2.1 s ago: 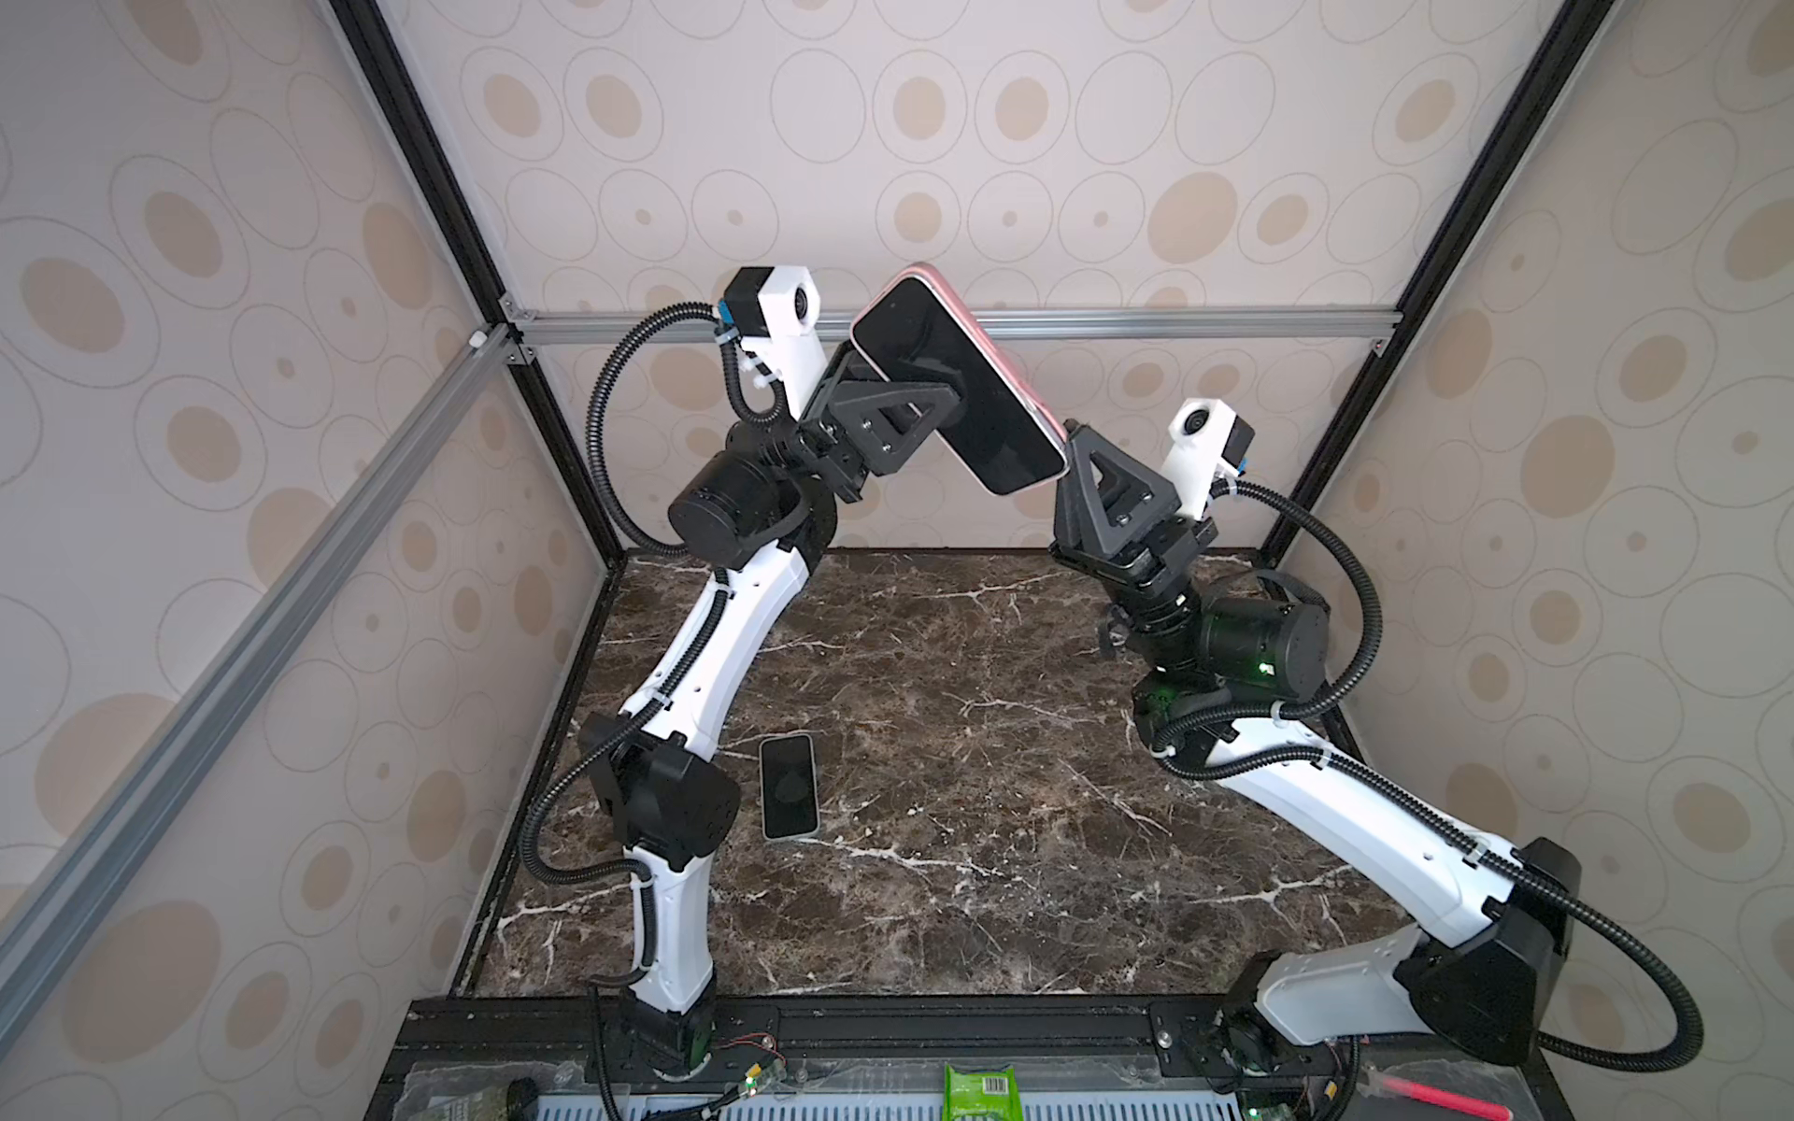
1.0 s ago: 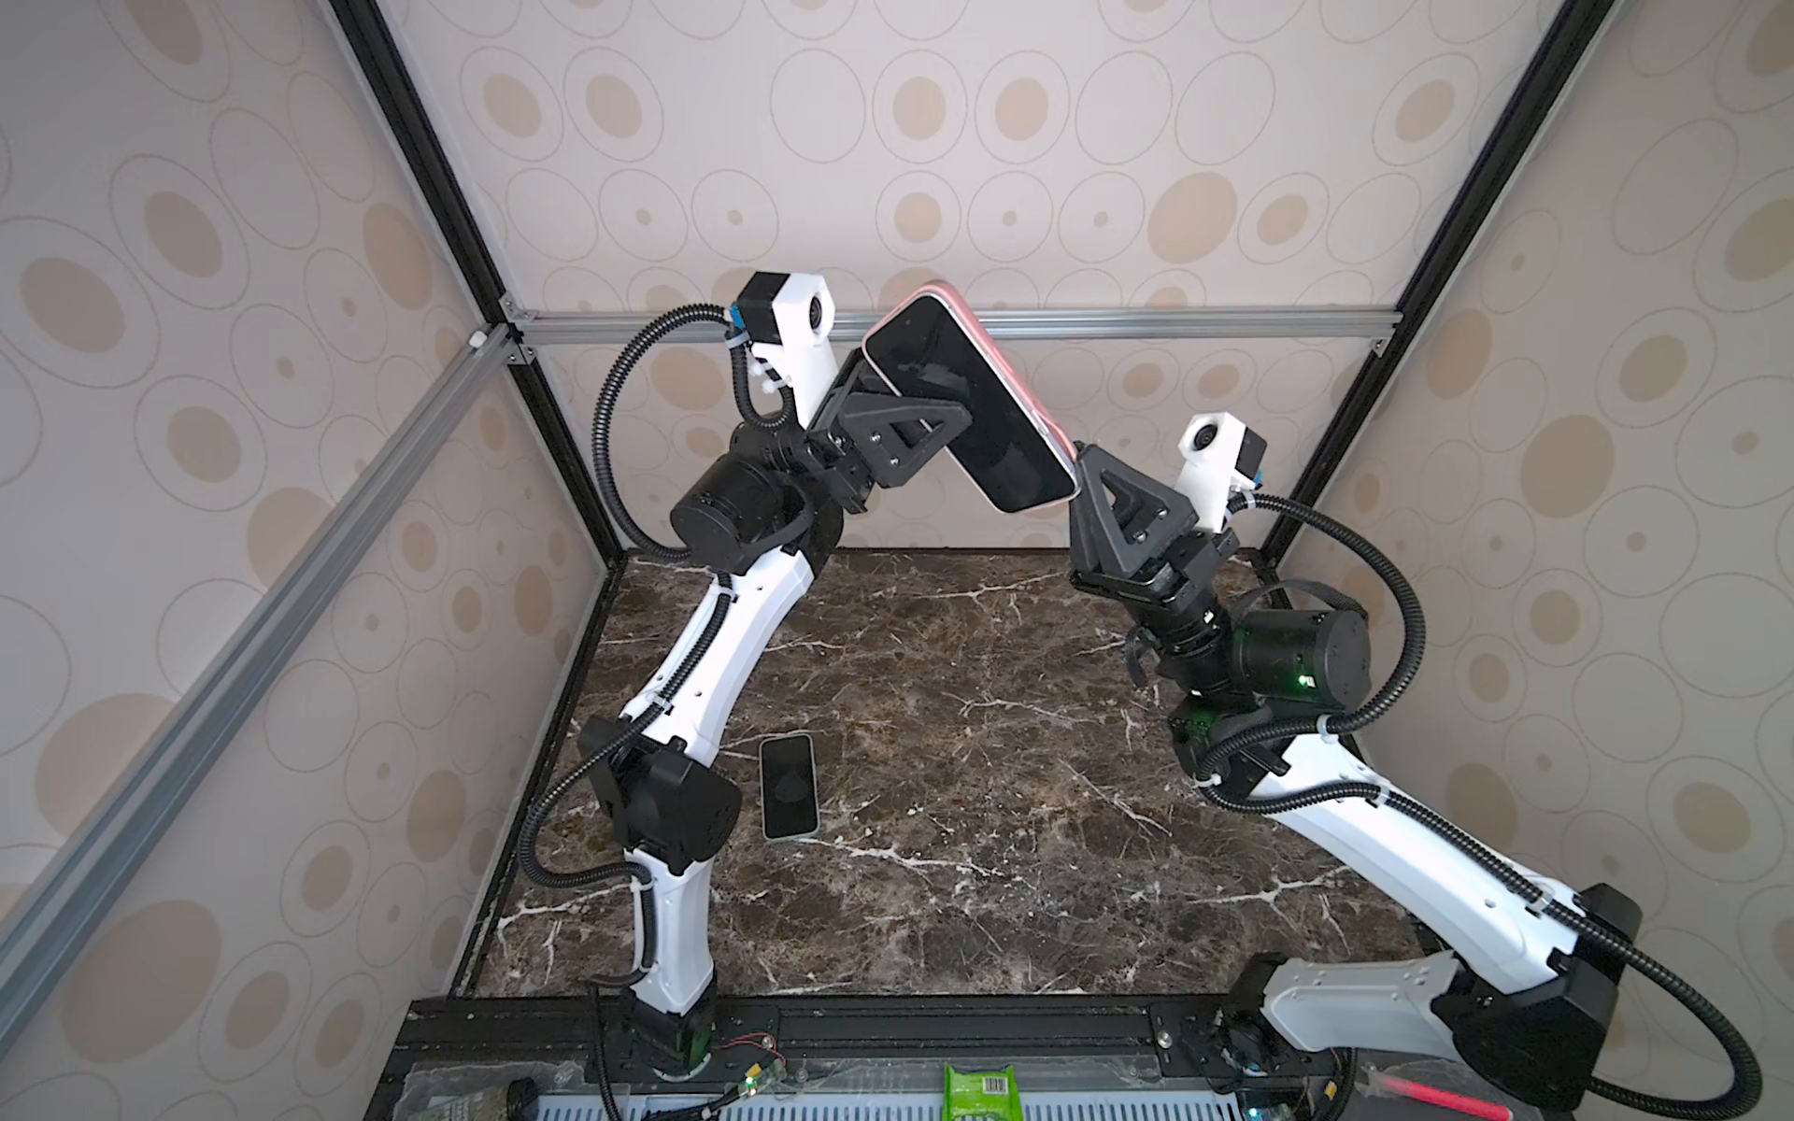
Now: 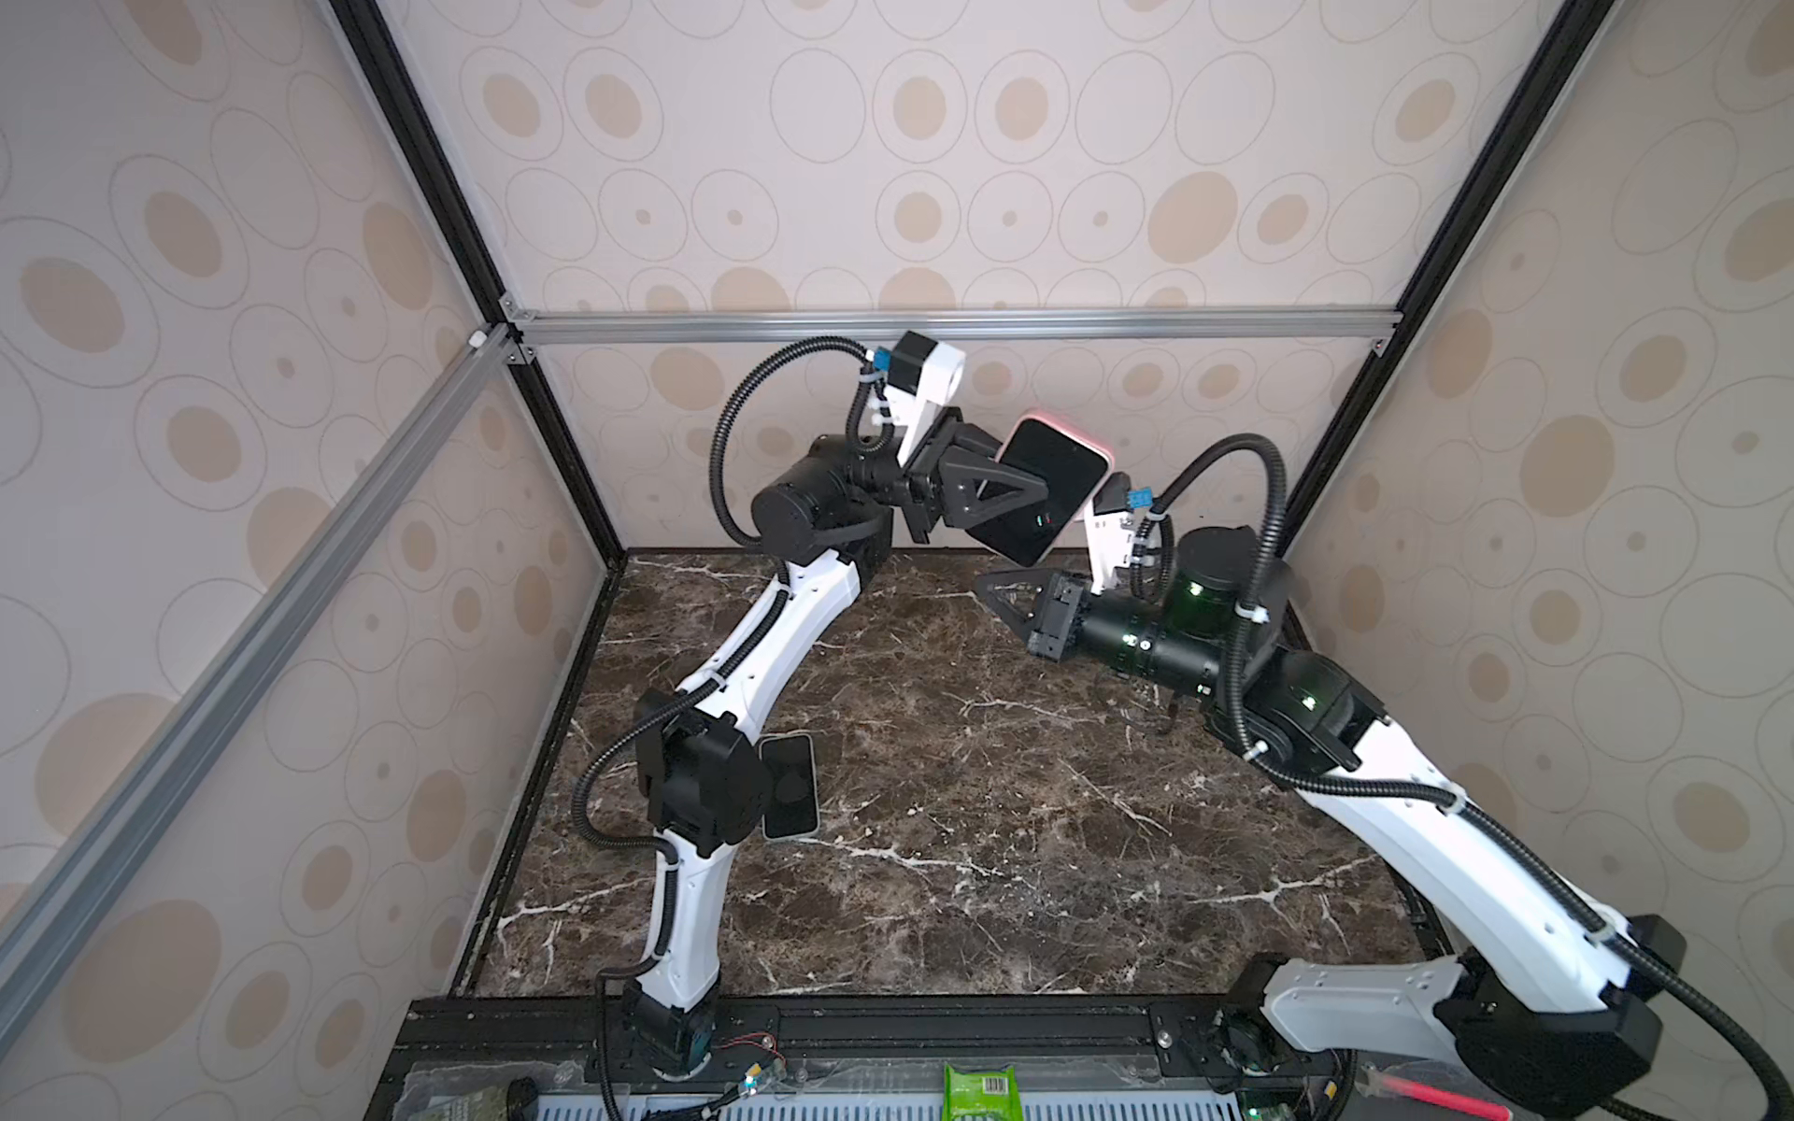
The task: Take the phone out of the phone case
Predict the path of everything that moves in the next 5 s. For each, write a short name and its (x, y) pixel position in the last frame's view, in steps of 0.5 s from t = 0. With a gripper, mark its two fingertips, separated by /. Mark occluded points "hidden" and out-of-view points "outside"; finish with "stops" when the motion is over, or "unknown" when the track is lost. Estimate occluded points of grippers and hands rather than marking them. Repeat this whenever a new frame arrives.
black-screened smartphone: (1037, 490) (1062, 511) (1042, 481) (1056, 496) (1056, 494) (1067, 500) (1080, 510) (1093, 521) stops
pink phone case: (1040, 488) (1064, 508) (1042, 481) (1056, 496) (1056, 494) (1067, 500) (1080, 510) (1093, 521) stops
robot's left gripper: (1053, 477)/(1048, 487) (1071, 494)/(1067, 502) (1046, 459)/(1045, 464) (1066, 476)/(1063, 481) (1067, 476)/(1065, 481) (1073, 479)/(1071, 485) (1077, 482)/(1074, 487) (1106, 505)/(1102, 511) stops
robot's right gripper: (976, 575)/(977, 575) (1038, 632)/(1052, 628) (1099, 564)/(1122, 552) (1078, 561)/(1085, 543) (1090, 577)/(1097, 562) (1078, 576)/(1084, 564) (1087, 567)/(1095, 558) (1109, 564)/(1120, 555) (1169, 529)/(1176, 520) (1144, 514)/(1149, 506) (1163, 517)/(1168, 515)

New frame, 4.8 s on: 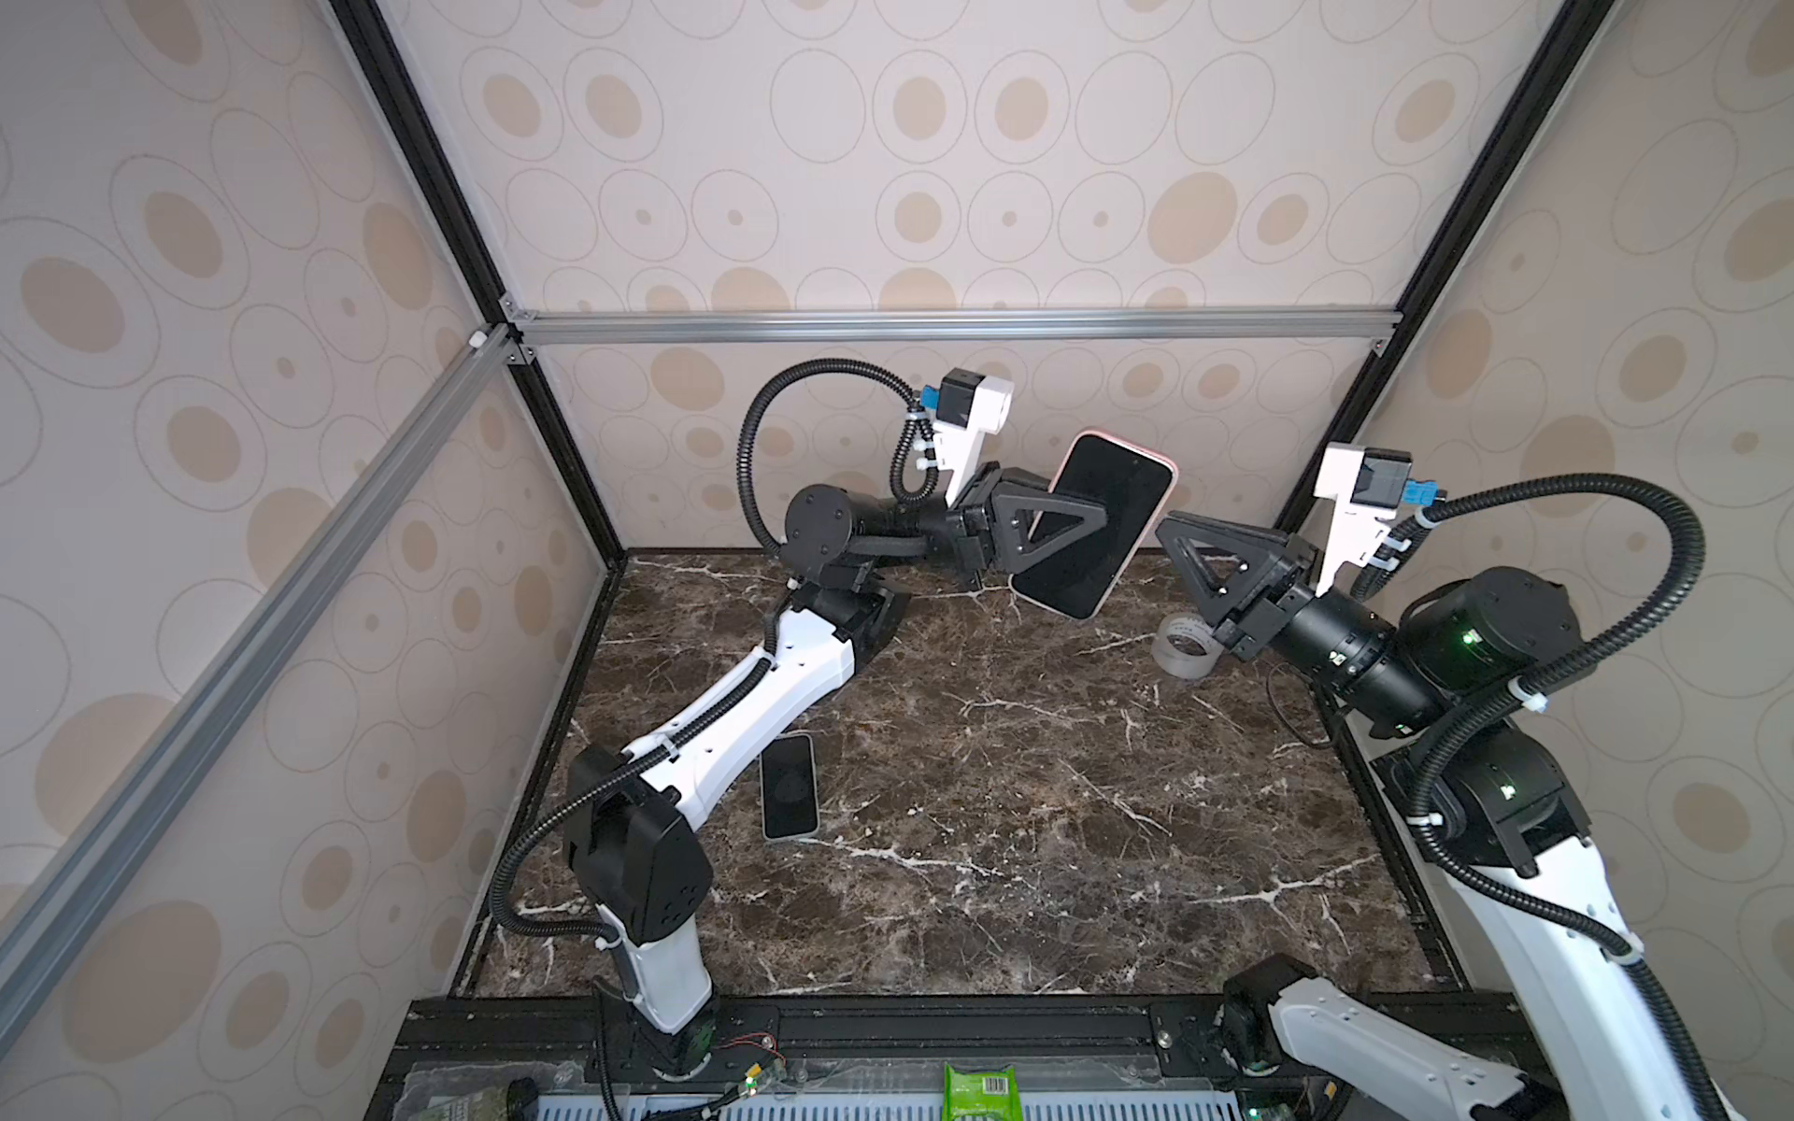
robot's left gripper: (1106, 510)/(1104, 516) (1107, 511)/(1105, 518) (1113, 518)/(1111, 524) (1115, 521)/(1113, 528) (1116, 520)/(1115, 526) (1130, 545)/(1128, 552) (1115, 518)/(1113, 526) stops

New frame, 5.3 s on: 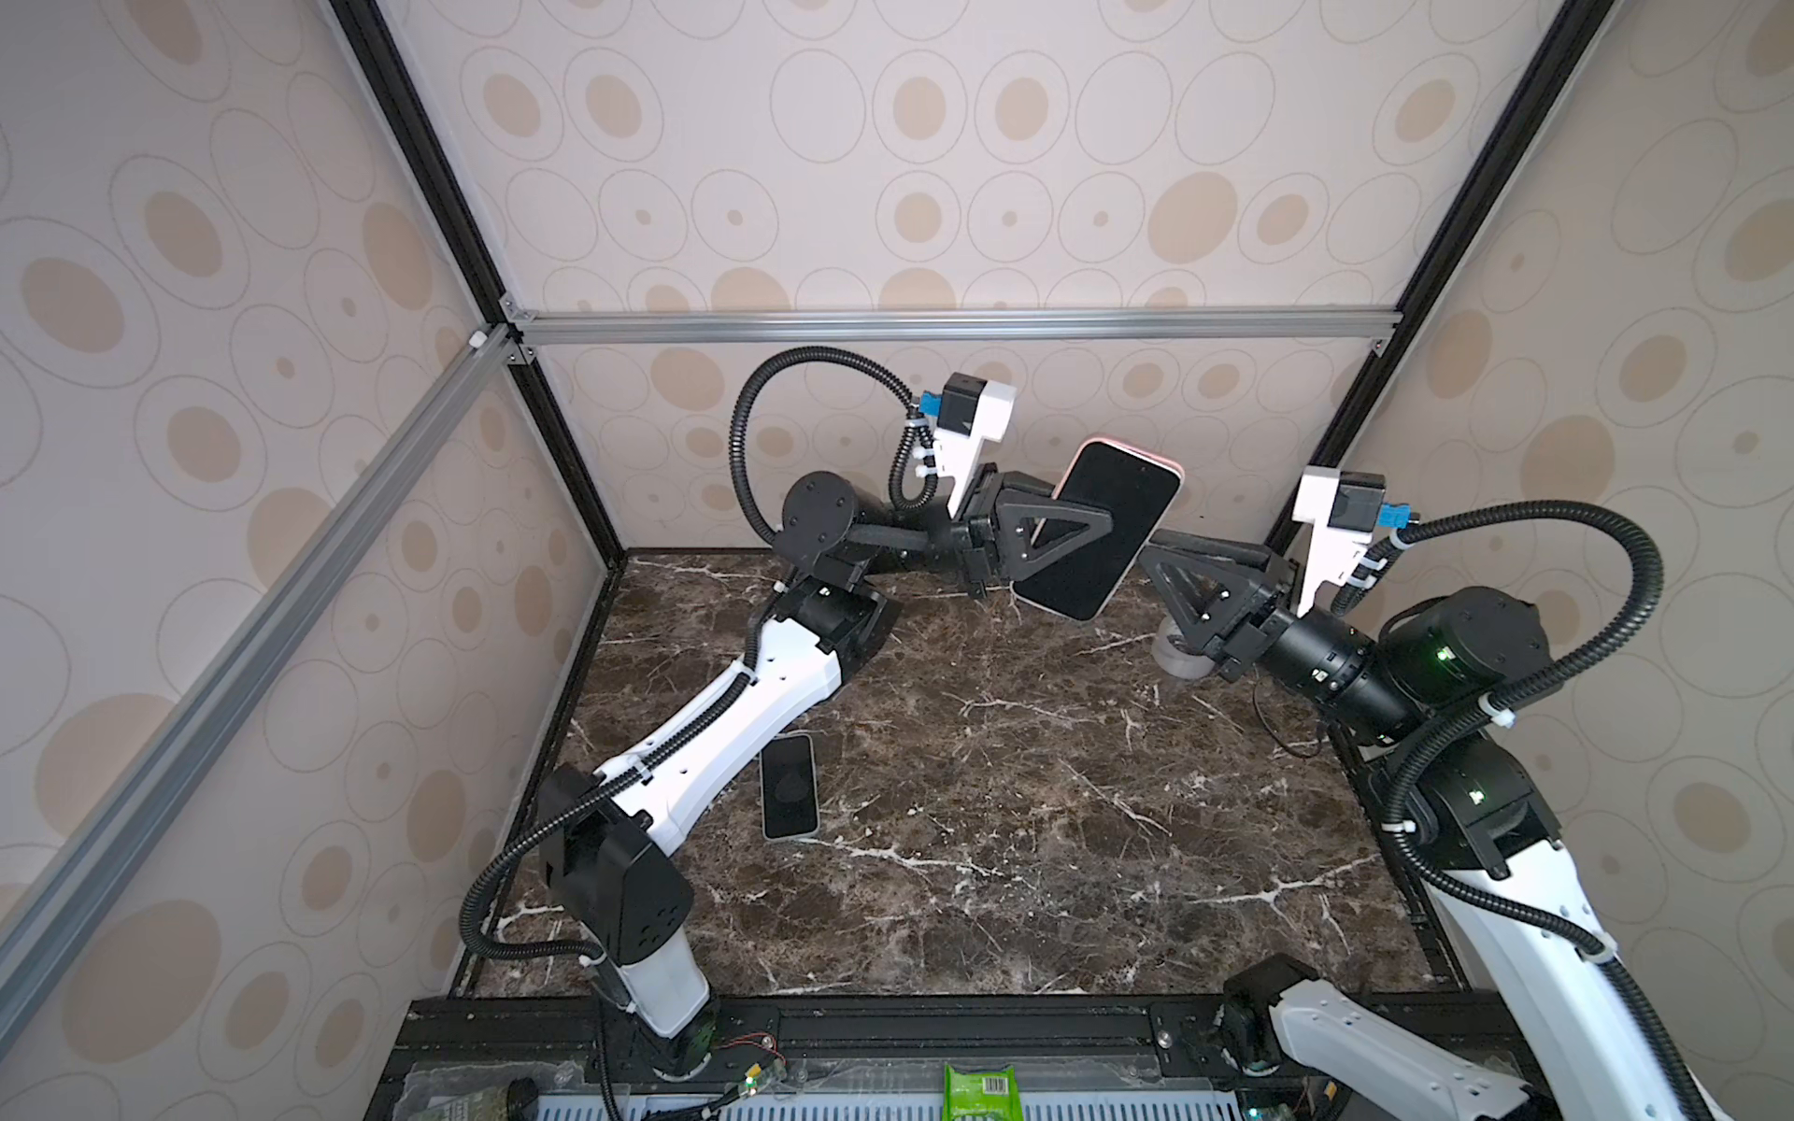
black-screened smartphone: (1096, 530) (1096, 529) (1099, 518) (1100, 515) (1101, 521) (1096, 532) (1079, 541) (1065, 562) (1038, 641) (1021, 711) (1014, 745)
pink phone case: (1099, 530) (1099, 529) (1099, 518) (1100, 515) (1102, 520) (1098, 529) (1082, 538) (1066, 559) (1040, 639) (1021, 711) (1016, 745)
robot's left gripper: (1112, 516)/(1111, 524) (1114, 518)/(1112, 526) (1118, 511)/(1117, 518) (1119, 507)/(1118, 514) (1122, 512)/(1121, 519) (1120, 526)/(1118, 535) (1100, 529)/(1097, 537) (1087, 532)/(1086, 537) (1054, 630)/(1056, 632) (1036, 685)/(1047, 684) (1009, 708)/(1040, 705)
robot's right gripper: (1141, 543)/(1151, 532) (1136, 544)/(1146, 533) (1136, 528)/(1147, 521) (1138, 522)/(1149, 516) (1133, 516)/(1145, 511) (1110, 529)/(1118, 513) (1094, 544)/(1097, 529) (1084, 549)/(1085, 547) (1061, 648)/(1061, 648) (1039, 711)/(1039, 712) (1034, 745)/(1035, 746)

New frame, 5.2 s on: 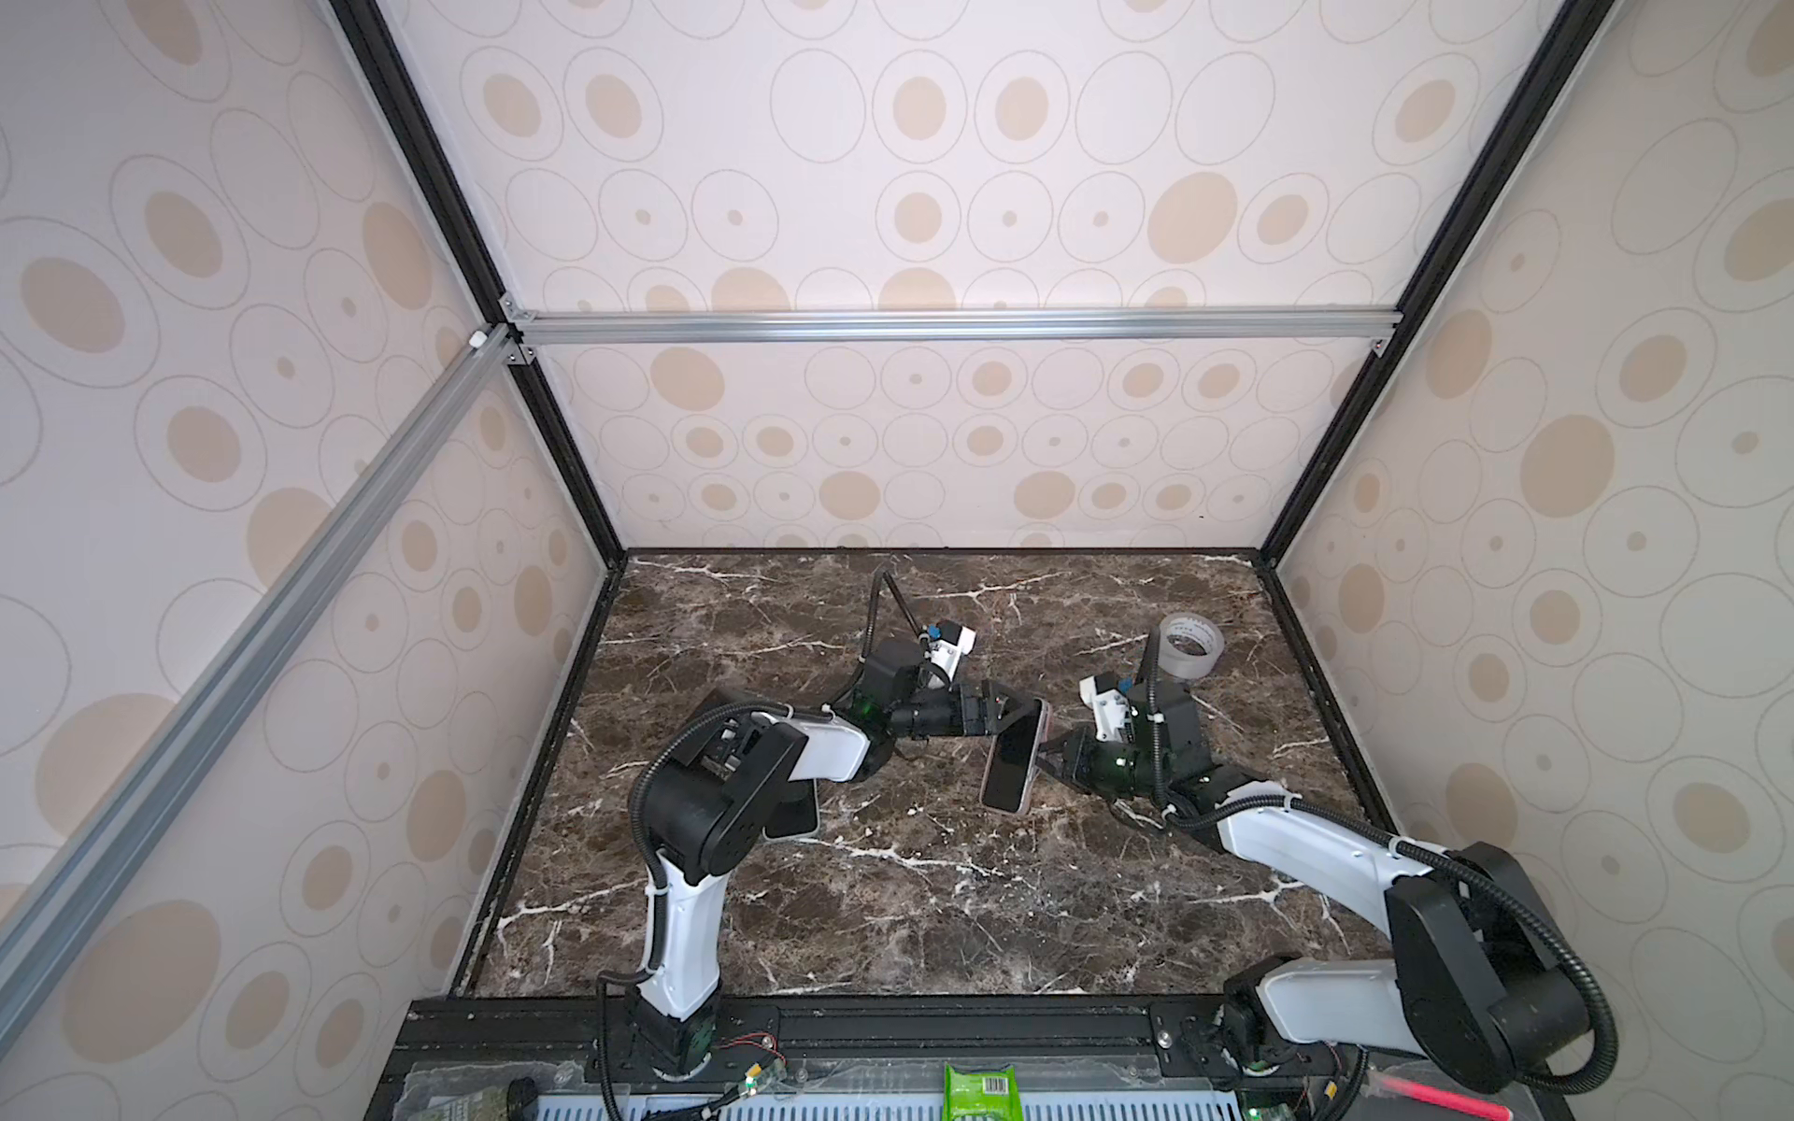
black-screened smartphone: (1012, 757) (1015, 768) (1009, 771) (1012, 768) (1012, 769) (1012, 770) (1012, 770) (1014, 761) (1026, 716) (1004, 703) (982, 690)
robot's left gripper: (996, 708)/(1033, 706) (992, 727)/(1043, 732) (1004, 729)/(1056, 735) (1004, 732)/(1048, 737) (1007, 736)/(1045, 740) (1018, 737)/(1043, 741) (1012, 741)/(1028, 744) (1009, 744)/(1016, 745) (1031, 690)/(1038, 692) (955, 694)/(963, 696) (944, 678)/(950, 681)
robot's right gripper: (1036, 753)/(1037, 753) (1041, 766)/(1041, 766) (1033, 766)/(1033, 766) (1038, 766)/(1039, 766) (1039, 765)/(1040, 765) (1043, 769)/(1043, 769) (1041, 769)/(1042, 769) (1043, 768)/(1043, 768) (1060, 755)/(1060, 755) (1053, 708)/(1053, 708) (1051, 702)/(1079, 717)

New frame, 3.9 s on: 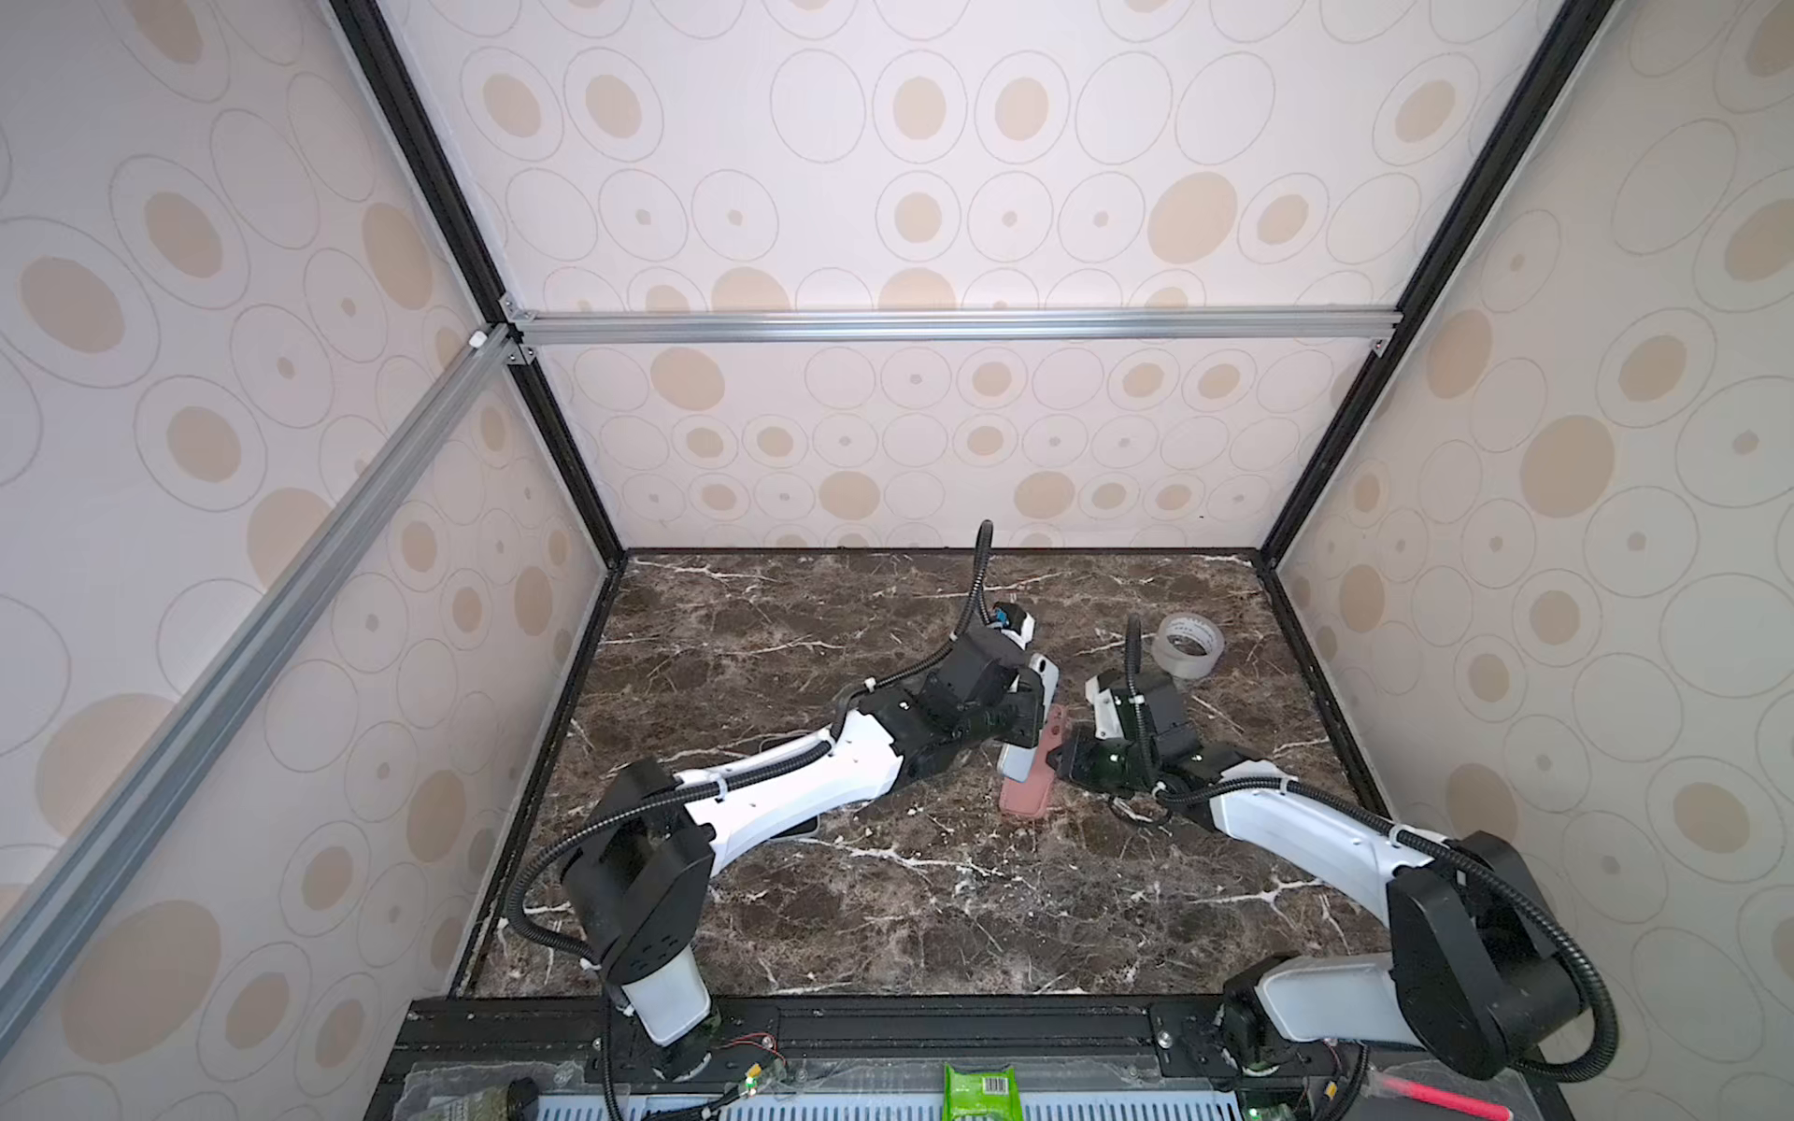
black-screened smartphone: (1029, 717) (1007, 704) (985, 691) (967, 684) (965, 697) (964, 702) stops
pink phone case: (1037, 765) (1035, 751) (1033, 737) stops
robot's left gripper: (1031, 696)/(1038, 697) (963, 694)/(971, 697) (942, 678)/(949, 680) (957, 676)/(963, 678) (954, 682)/(960, 684) (951, 685)/(957, 687) (951, 688)/(961, 691) (955, 691)/(973, 696) (961, 691)/(982, 696) (973, 692)/(1000, 696) (943, 668)/(983, 672)
robot's right gripper: (1057, 757)/(1057, 758) (1054, 708)/(1055, 708) (1048, 704)/(1074, 719) (1105, 690)/(1142, 708) (1138, 721)/(1176, 743) (1143, 725)/(1181, 746) (1144, 728)/(1182, 749) (1144, 729)/(1183, 749) (1145, 733)/(1183, 753) (1148, 739)/(1187, 759) (1111, 745)/(1158, 760)

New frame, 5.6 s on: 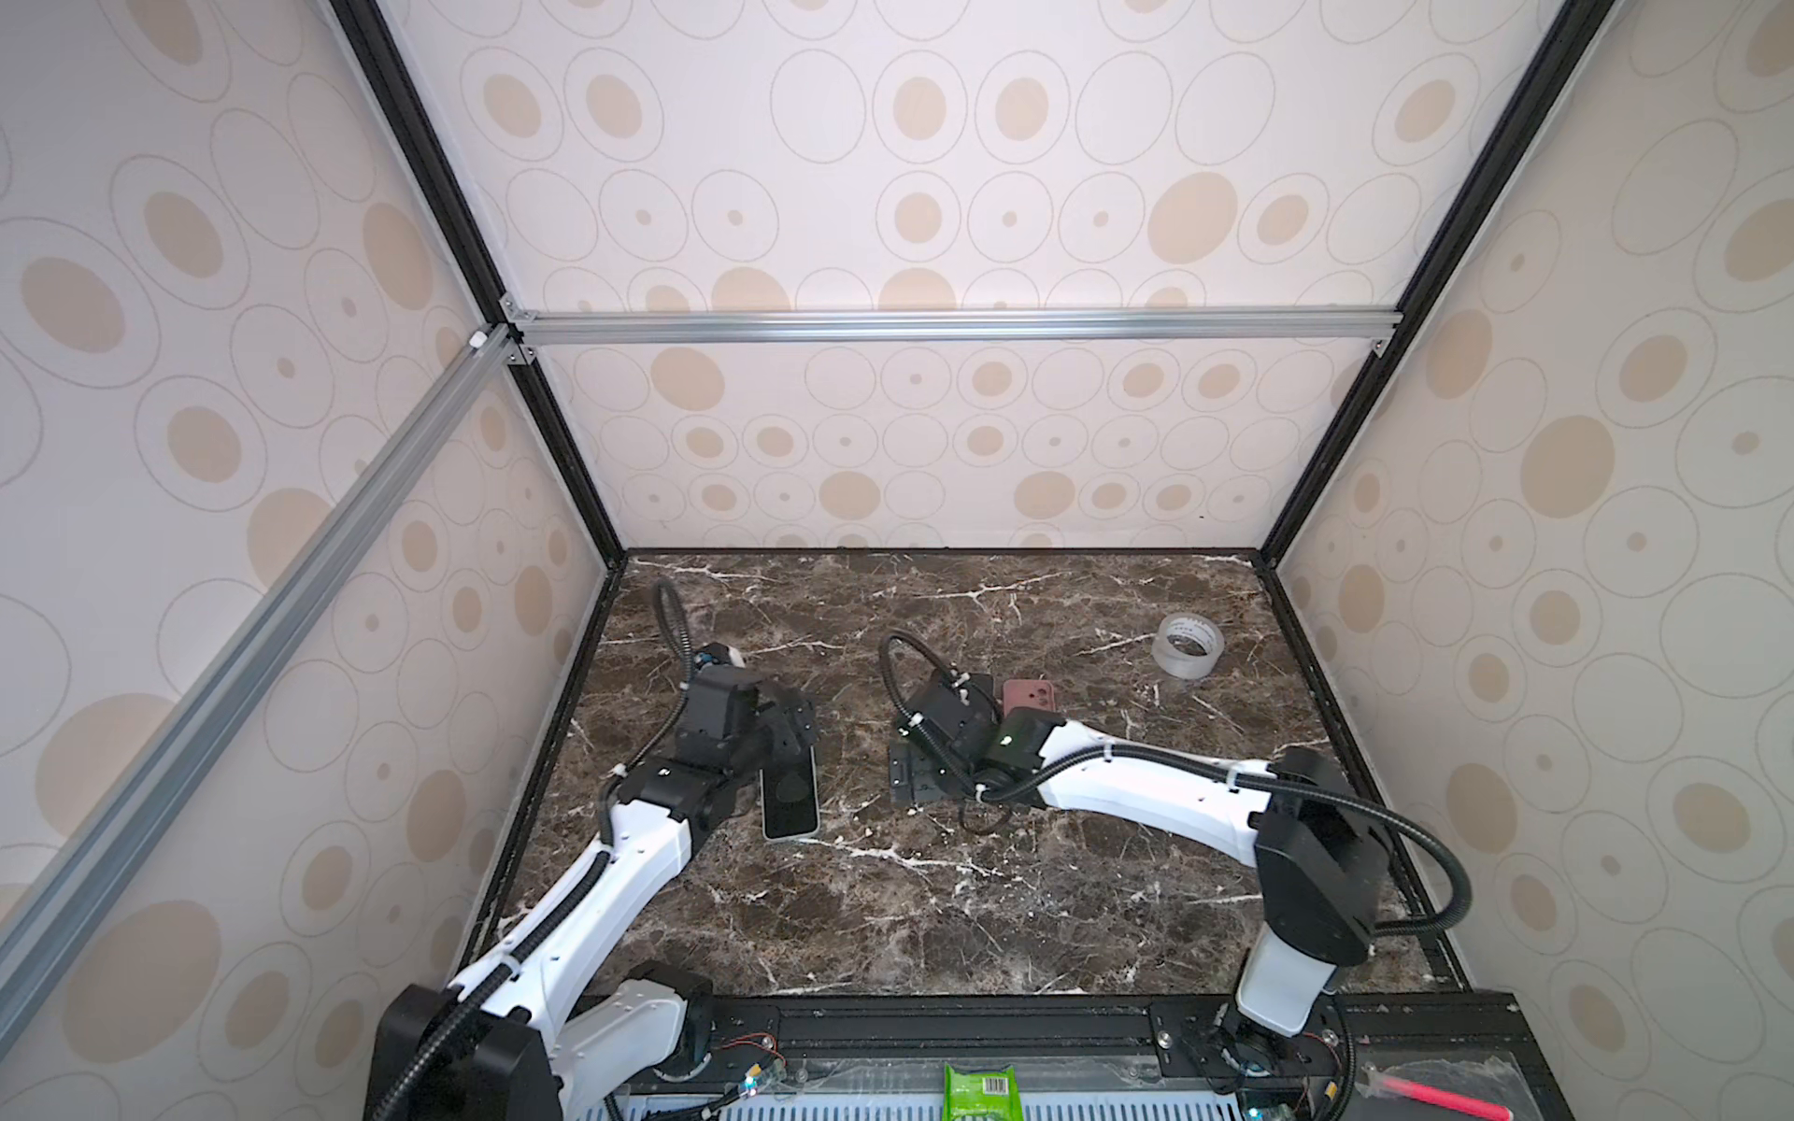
black smartphone in pale case: (788, 785) (788, 785) (788, 785) (788, 785) (793, 787) (839, 813) (887, 836) (895, 825) (894, 819) stops
robot's left gripper: (750, 730)/(810, 704) (668, 732)/(715, 683) (633, 753)/(677, 697) (631, 766)/(674, 709) (629, 766)/(673, 710) (661, 771)/(711, 720) (769, 745)/(824, 710) (833, 743)/(880, 713) (857, 772)/(892, 750) (867, 782)/(885, 771) (872, 779)/(880, 774)
robot's right gripper: (899, 770)/(969, 766) (777, 786)/(847, 777) (759, 790)/(825, 776) (758, 791)/(820, 772) (769, 793)/(819, 776) (806, 813)/(855, 796) (870, 844)/(919, 827) (871, 819)/(917, 816) stops

